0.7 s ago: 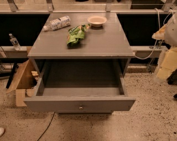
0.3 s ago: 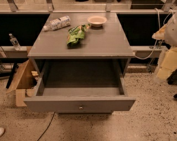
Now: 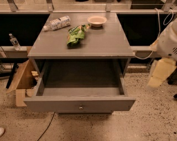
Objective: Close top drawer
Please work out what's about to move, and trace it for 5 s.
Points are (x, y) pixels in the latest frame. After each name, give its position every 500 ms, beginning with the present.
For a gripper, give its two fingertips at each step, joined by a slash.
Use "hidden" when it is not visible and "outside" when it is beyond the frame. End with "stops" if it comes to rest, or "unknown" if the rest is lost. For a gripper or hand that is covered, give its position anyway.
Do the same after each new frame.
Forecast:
gray top drawer: (81, 86) (81, 86) (81, 86) (81, 86) (81, 86) (81, 85) (81, 83) (81, 82) (81, 81) (81, 79) (81, 79)
robot gripper with yellow fingers: (150, 90)/(149, 83) (128, 106)/(127, 100) (120, 111)/(119, 107) (119, 112)/(119, 108) (120, 115)/(119, 111) (117, 113)/(116, 110) (113, 112)/(113, 109) (114, 105)/(113, 102) (114, 102)/(113, 98) (114, 101)/(113, 97) (114, 99)/(113, 95)

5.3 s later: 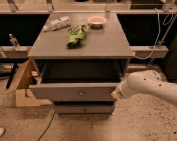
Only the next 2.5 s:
gray top drawer: (81, 78) (82, 76) (82, 74) (82, 73) (82, 71) (82, 70)
robot gripper with yellow fingers: (113, 97)/(112, 94) (109, 94)/(109, 91) (106, 90)/(106, 88) (106, 87)/(106, 84) (107, 84)/(106, 81) (107, 81)/(106, 78)

